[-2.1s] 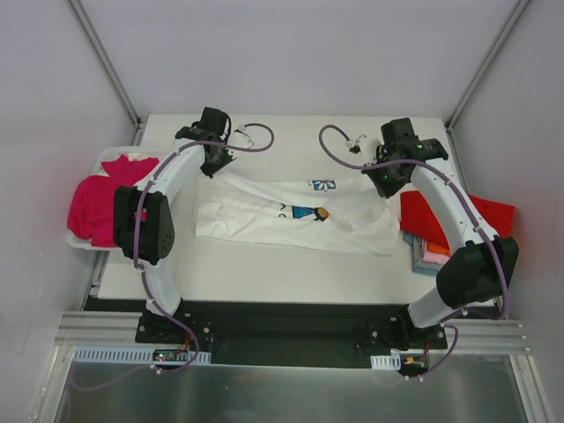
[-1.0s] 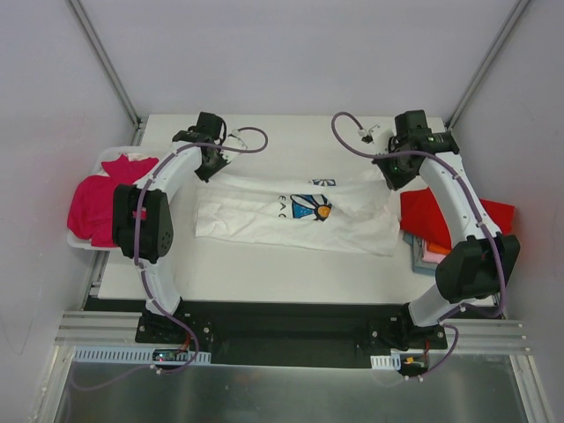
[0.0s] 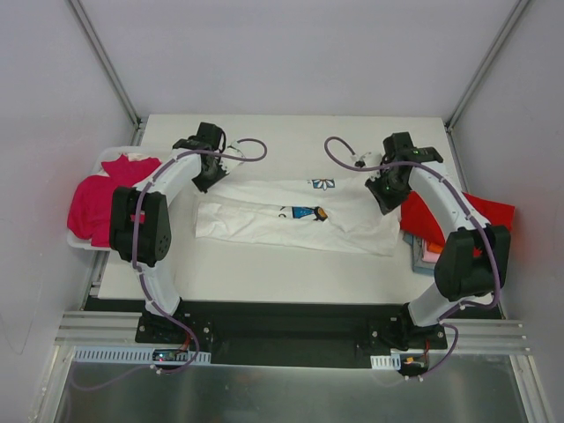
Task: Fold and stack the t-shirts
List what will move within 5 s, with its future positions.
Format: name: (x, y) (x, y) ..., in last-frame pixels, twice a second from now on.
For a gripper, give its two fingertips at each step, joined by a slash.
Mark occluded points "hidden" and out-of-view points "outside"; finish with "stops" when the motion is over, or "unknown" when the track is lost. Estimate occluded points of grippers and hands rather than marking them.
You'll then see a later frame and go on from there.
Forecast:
robot's left gripper: (201, 188)/(203, 189) (196, 177)/(213, 197) (199, 154)/(220, 176) (204, 167)/(223, 188) (206, 174)/(224, 196) (206, 172)/(224, 194) (210, 182)/(227, 204) (214, 195)/(229, 217) (213, 200)/(227, 221) (210, 202)/(226, 222) (212, 211)/(229, 230)
robot's right gripper: (383, 213)/(385, 211) (372, 224)/(387, 211) (363, 205)/(384, 187) (356, 224)/(375, 208) (357, 228)/(376, 212) (358, 208)/(380, 189) (355, 223)/(375, 204) (354, 231)/(373, 213) (356, 236)/(374, 218) (356, 230)/(374, 213) (357, 211)/(375, 195)

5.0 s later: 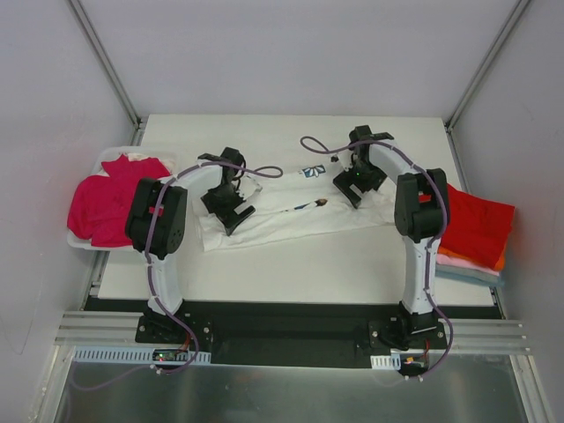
robot's left gripper: (214, 214)/(230, 234) (224, 234)/(239, 256) (249, 232)/(262, 255) (245, 226)/(258, 250) (231, 238)/(244, 263) (229, 240)/(242, 262) (238, 241)/(250, 262) (281, 246)/(291, 268) (287, 254)/(296, 276) (290, 270)/(297, 293) (307, 257)/(313, 282)
robot's right gripper: (356, 207)/(374, 191) (352, 190)/(370, 174) (345, 185)/(363, 168) (343, 185)/(360, 168) (344, 186)/(362, 169) (345, 186)/(362, 170) (343, 178)/(360, 160) (342, 170)/(356, 150) (332, 168)/(345, 148) (326, 163)/(337, 141) (320, 157)/(331, 135)

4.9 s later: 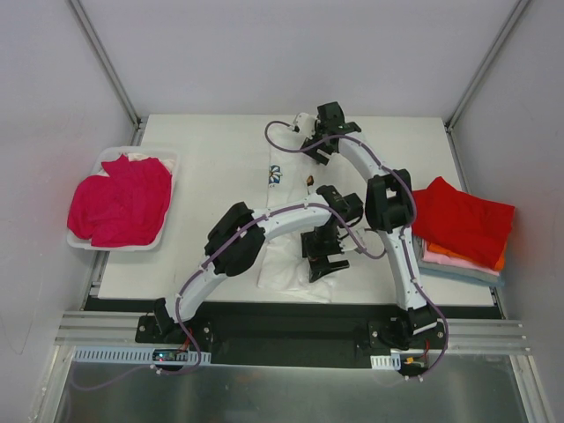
robot's left gripper: (306, 258)/(313, 283) (308, 236)/(314, 264) (300, 204)/(306, 237) (259, 205)/(267, 239) (249, 222)/(257, 254) (252, 232)/(259, 263) (263, 243)/(266, 274) (265, 256)/(264, 288) (257, 260)/(255, 292) (260, 258)/(258, 290) (267, 244)/(268, 275)
robot's right gripper: (321, 158)/(332, 135) (327, 160)/(338, 137) (348, 142)/(365, 115) (370, 196)/(391, 170) (363, 249)/(380, 222) (351, 265)/(361, 235) (342, 287)/(342, 256) (331, 300)/(326, 269) (325, 305)/(319, 275) (329, 304)/(323, 275) (331, 300)/(327, 271)

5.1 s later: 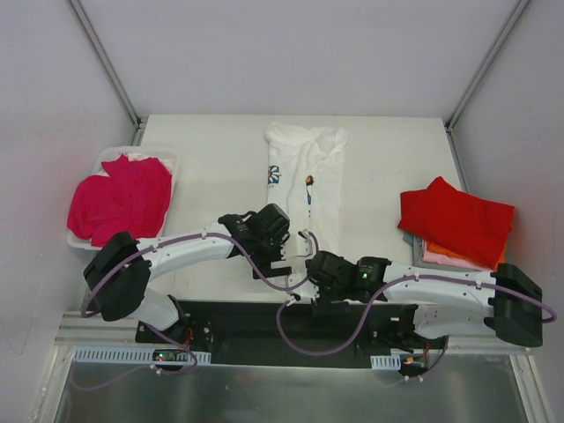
white t-shirt with daisy print: (302, 211) (302, 211) (302, 211) (302, 211) (302, 211) (302, 211) (302, 217) (301, 224) (302, 213) (303, 205) (303, 198)
robot's left gripper: (268, 241)/(270, 273) (252, 211)/(261, 243) (239, 195)/(251, 225) (239, 193)/(250, 223) (239, 193)/(251, 223) (239, 193)/(250, 222) (233, 190)/(246, 219) (234, 185)/(247, 214) (231, 183)/(246, 211) (227, 183)/(243, 210) (221, 181)/(238, 207)
robot's right gripper: (330, 301)/(326, 271) (317, 298)/(313, 269) (301, 298)/(297, 270) (300, 299)/(296, 273) (297, 296)/(293, 271) (292, 284)/(291, 276) (291, 284)/(291, 283) (294, 300)/(294, 300) (298, 255)/(298, 255) (307, 222)/(307, 222) (304, 210)/(304, 210)

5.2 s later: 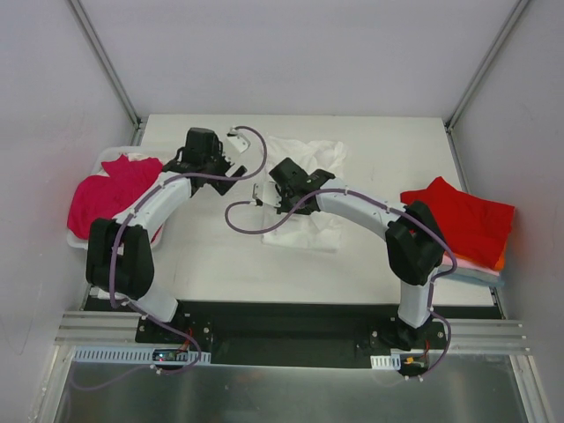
robot's left gripper: (208, 159)/(229, 182) (194, 145)/(218, 164) (194, 146)/(218, 164) (192, 149)/(217, 168) (191, 151)/(216, 170) (188, 149)/(214, 168) (185, 144)/(212, 162) (182, 143)/(208, 160) (181, 143)/(208, 160) (183, 147)/(210, 163) (207, 164)/(230, 183)
robot's right gripper: (302, 205)/(302, 205) (299, 196)/(299, 196) (301, 205)/(302, 192) (306, 200)/(308, 183) (311, 181)/(314, 163) (306, 185)/(311, 166) (295, 210)/(299, 192) (284, 219)/(287, 202) (280, 218)/(284, 197) (284, 215)/(288, 190) (313, 241)/(315, 216)

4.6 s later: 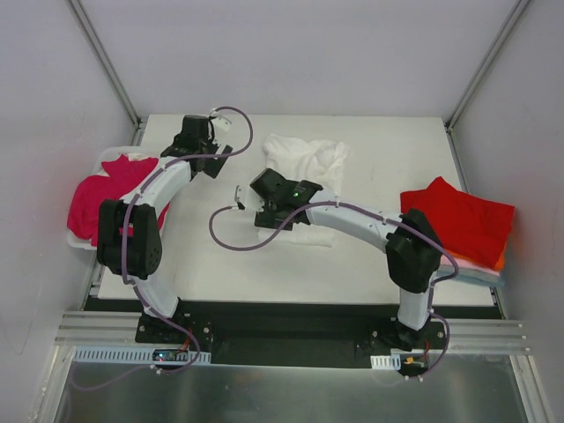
white t-shirt with daisy print: (301, 191) (301, 191) (301, 191) (301, 191) (301, 191) (301, 191) (301, 191) (301, 193) (301, 206) (300, 221) (296, 247)
robot's left gripper: (186, 150)/(212, 166) (207, 164)/(230, 184) (226, 187)/(244, 211) (224, 187)/(243, 211) (223, 186)/(241, 210) (222, 185)/(240, 209) (216, 183)/(235, 206) (216, 182)/(235, 205) (215, 180)/(235, 203) stops
robot's right gripper: (284, 218)/(288, 192) (317, 244)/(319, 219) (326, 251)/(329, 226) (324, 255)/(328, 232) (317, 249)/(320, 226) (308, 245)/(311, 222) (304, 246)/(307, 222) (302, 241)/(306, 220) (301, 235)/(301, 234) (303, 272)/(303, 272) (299, 295)/(299, 295)

